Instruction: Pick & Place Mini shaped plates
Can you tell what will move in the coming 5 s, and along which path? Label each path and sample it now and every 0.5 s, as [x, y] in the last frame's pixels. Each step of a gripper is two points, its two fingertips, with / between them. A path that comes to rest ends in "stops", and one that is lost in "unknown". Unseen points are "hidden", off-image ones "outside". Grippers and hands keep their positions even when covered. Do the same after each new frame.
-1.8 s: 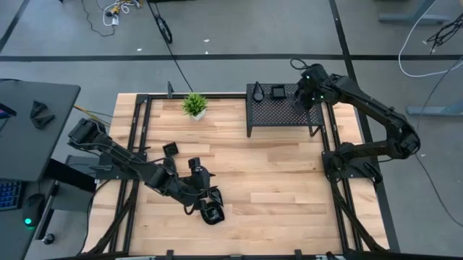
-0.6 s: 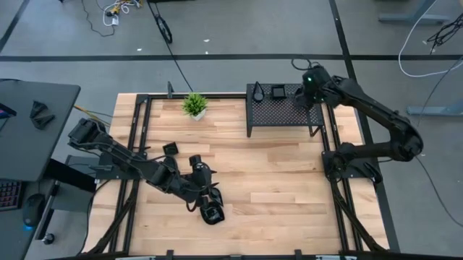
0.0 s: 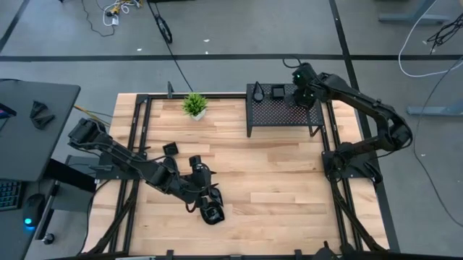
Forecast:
robot's left gripper: [216, 173]/[218, 183] [216, 173]/[218, 183] [216, 171]/[218, 181] [216, 171]/[218, 181] [216, 171]/[218, 181] [216, 173]/[218, 183] [205, 186]/[207, 197] [171, 206]/[173, 215] [166, 175]/[171, 180] [171, 152]/[177, 158] [167, 148]/[174, 155]
robot's right gripper: [297, 96]/[297, 96] [299, 95]/[299, 95] [299, 110]/[299, 110] [289, 99]/[289, 99] [299, 109]/[299, 109] [291, 100]/[291, 99] [262, 134]/[262, 134] [225, 203]/[225, 201] [220, 209]/[220, 201] [221, 213]/[221, 204] [237, 217]/[236, 208]

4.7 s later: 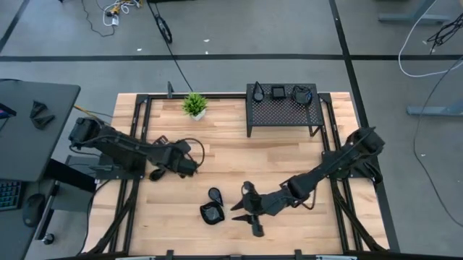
black square mini plate: hidden hidden hidden hidden [221, 200] [221, 200] [221, 200] [221, 199] [236, 190] [261, 152] [277, 102]
robot's left gripper: [173, 150]/[178, 156] [168, 150]/[173, 156] [171, 154]/[173, 157] [179, 156]/[180, 157] [211, 194]/[211, 194] [212, 203]/[212, 203] [215, 202]/[214, 202] [217, 199]/[217, 199] [222, 186]/[221, 194] [207, 171]/[208, 180] [210, 172]/[211, 180]
robot's right gripper: [231, 219]/[230, 211] [236, 213]/[236, 204] [235, 211]/[235, 202] [235, 211]/[235, 202] [240, 206]/[238, 197] [228, 204]/[225, 195] [226, 205]/[224, 197] [225, 203]/[225, 200] [230, 202]/[230, 202] [265, 155]/[265, 155] [283, 99]/[283, 99]

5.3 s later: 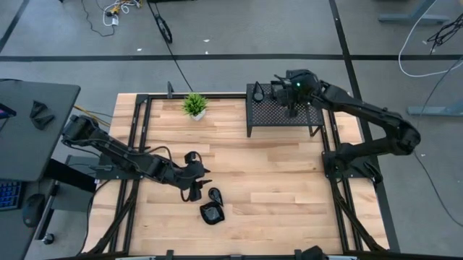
robot's left gripper: [210, 172]/[211, 180] [210, 172]/[212, 180] [210, 172]/[212, 180] [210, 172]/[212, 180] [210, 172]/[212, 180] [210, 172]/[212, 180] [210, 172]/[212, 180] [209, 174]/[210, 182] [181, 184]/[183, 193] [188, 190]/[190, 197] [190, 184]/[192, 191]
robot's right gripper: [278, 92]/[278, 92] [279, 96]/[279, 96] [278, 96]/[279, 94] [278, 99]/[279, 94] [277, 102]/[277, 98] [276, 103]/[277, 96] [277, 89]/[278, 87] [256, 123]/[256, 123] [245, 183]/[245, 183] [224, 198]/[224, 196] [210, 194]/[213, 188]

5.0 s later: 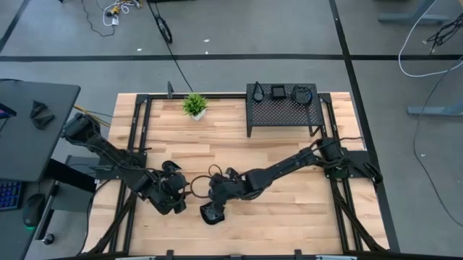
black teardrop mini plate: [216, 196] [216, 196] [216, 196] [217, 198] [221, 194] hidden hidden hidden hidden [255, 196] [254, 197]
robot's left gripper: [190, 184]/[192, 191] [190, 183]/[192, 191] [190, 183]/[192, 191] [191, 182]/[193, 190] [210, 182]/[212, 190] stops
robot's right gripper: [210, 194]/[213, 188] [217, 196]/[221, 191] [218, 199]/[222, 194] [223, 194]/[223, 193] [224, 185]/[224, 185] [226, 183]/[226, 183] [249, 192]/[249, 191] [252, 186]/[249, 184] [253, 187]/[256, 181] [257, 191]/[260, 188] [257, 190]/[258, 189]

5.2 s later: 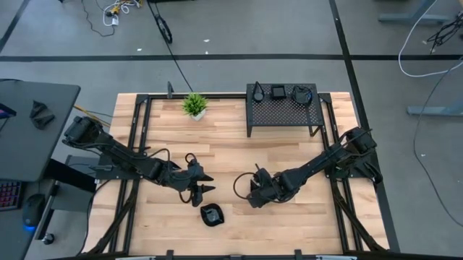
black teardrop mini plate: [254, 197] [255, 197] [255, 198] [255, 196] [255, 192] [255, 145] [258, 99] [259, 94] stops
robot's right gripper: [256, 191]/[258, 189] [255, 193]/[259, 190] [258, 189]/[262, 186] [258, 190]/[260, 188] [257, 188]/[257, 188] [259, 137]/[259, 137] [260, 95]/[260, 95] [263, 91]/[263, 91] stops

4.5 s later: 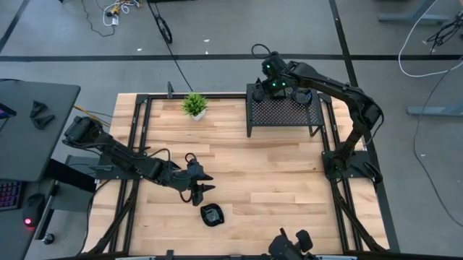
robot's left gripper: [213, 179]/[215, 186] [213, 179]/[215, 186] [213, 179]/[215, 186] [213, 179]/[215, 186] [213, 179]/[215, 186] [213, 179]/[215, 186] [213, 179]/[215, 186] [207, 185]/[208, 193] [197, 199]/[197, 209] [199, 195]/[199, 205] [202, 188]/[203, 197]
robot's right gripper: [263, 89]/[263, 88] [260, 90]/[262, 89] [261, 89]/[264, 88] [263, 92]/[263, 92] [264, 91]/[264, 91] [264, 92]/[264, 92] [255, 93]/[255, 93] [228, 140]/[228, 139] [226, 209]/[226, 209] [226, 232]/[224, 226] [223, 218]/[217, 215]

